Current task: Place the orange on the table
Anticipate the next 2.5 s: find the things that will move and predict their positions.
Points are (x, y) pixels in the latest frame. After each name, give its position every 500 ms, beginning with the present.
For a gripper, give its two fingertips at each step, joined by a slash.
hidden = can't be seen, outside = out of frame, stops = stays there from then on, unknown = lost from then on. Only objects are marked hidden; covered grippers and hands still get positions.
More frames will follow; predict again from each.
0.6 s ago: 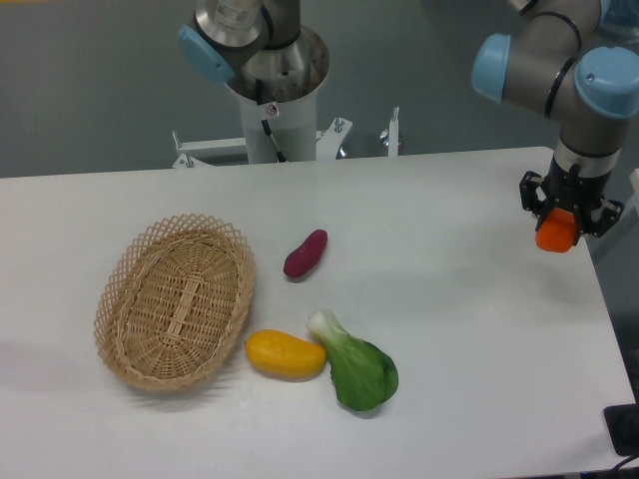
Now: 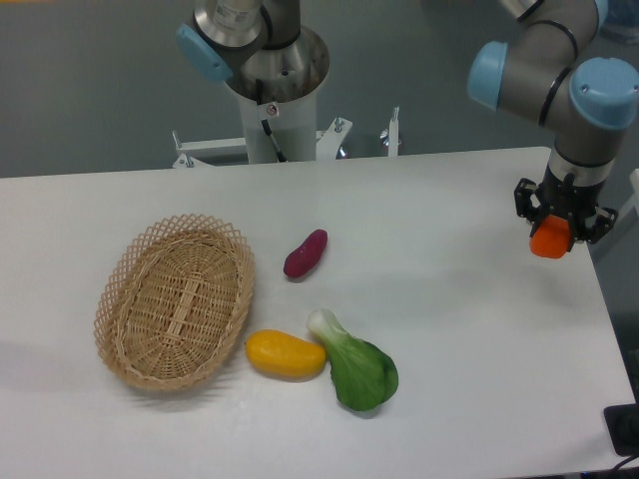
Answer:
orange: (551, 237) (520, 245) (449, 259) (400, 279) (396, 273) (394, 275)
gripper: (562, 245)/(542, 237) (536, 248)/(516, 241) (463, 267)/(443, 258) (420, 279)/(392, 264) (422, 288)/(375, 263) (475, 284)/(422, 264)

